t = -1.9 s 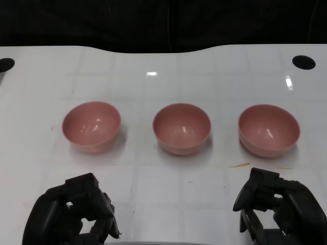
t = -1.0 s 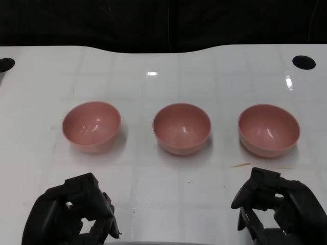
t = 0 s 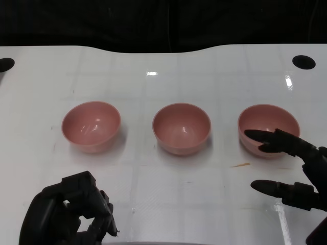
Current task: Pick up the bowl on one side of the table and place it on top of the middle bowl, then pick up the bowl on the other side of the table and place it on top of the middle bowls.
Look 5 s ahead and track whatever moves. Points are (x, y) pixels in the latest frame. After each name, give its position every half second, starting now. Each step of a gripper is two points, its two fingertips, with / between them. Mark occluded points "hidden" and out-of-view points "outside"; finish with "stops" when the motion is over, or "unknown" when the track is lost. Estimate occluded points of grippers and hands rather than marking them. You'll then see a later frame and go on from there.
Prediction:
pink bowl: (269, 131) (269, 131) (269, 131) (269, 131) (271, 129) (268, 115) (250, 91) (221, 87) (194, 99) (183, 113) (182, 125)
left gripper: (116, 236)/(111, 206) (118, 235)/(113, 205) (118, 236)/(114, 205) (119, 237)/(114, 205) (119, 238)/(114, 206) (120, 241)/(115, 209) (121, 242)/(117, 209) (122, 241)/(118, 208) (124, 242)/(121, 209) stops
right gripper: (244, 132)/(250, 184) (243, 116)/(254, 174) (248, 120)/(261, 171) (252, 127)/(265, 169) (253, 133)/(263, 162) (252, 127)/(255, 146) (238, 108)/(236, 127) (213, 105)/(213, 125) (189, 116)/(193, 136) (178, 130)/(185, 148) (177, 138)/(186, 156)

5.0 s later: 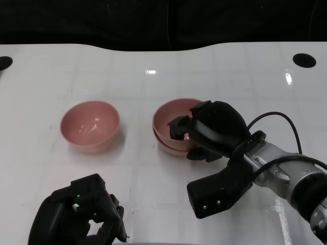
left gripper: (126, 241)/(123, 208) (126, 241)/(123, 208) (125, 240)/(121, 207) (121, 234)/(115, 201) (122, 181)/(120, 201) (114, 142)/(113, 195) (107, 119)/(105, 180) (107, 104)/(106, 158) (101, 114)/(103, 153) (102, 121)/(104, 152) (104, 129)/(105, 152)
right gripper: (177, 138)/(186, 156) (154, 125)/(175, 153) (153, 112)/(176, 149) (170, 124)/(189, 161) (195, 166)/(211, 177) (221, 196)/(236, 193) (236, 201)/(247, 197) (236, 198)/(247, 194) stops

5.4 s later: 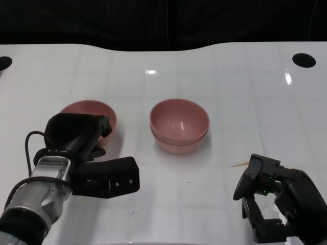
pink bowl: (87, 126) (80, 98) (99, 90) (123, 87) (148, 86) (171, 99) (174, 114) (180, 120) stops
left gripper: (106, 135)/(106, 152) (100, 111)/(99, 128) (116, 102)/(114, 120) (138, 98)/(135, 116) (159, 96)/(154, 114) (181, 108)/(170, 123) (184, 123)/(172, 135) (199, 114)/(179, 144) (201, 106)/(178, 150) (198, 102)/(176, 154) (195, 99)/(175, 157)

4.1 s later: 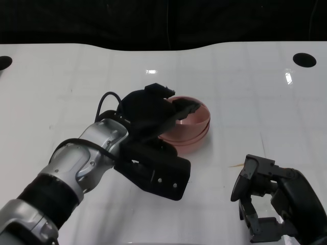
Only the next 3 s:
left gripper: (200, 105)/(177, 152) (197, 102)/(176, 155) (194, 98)/(174, 158) (175, 113)/(162, 159) (150, 155)/(136, 171) (134, 187)/(119, 188) (122, 205)/(113, 204)

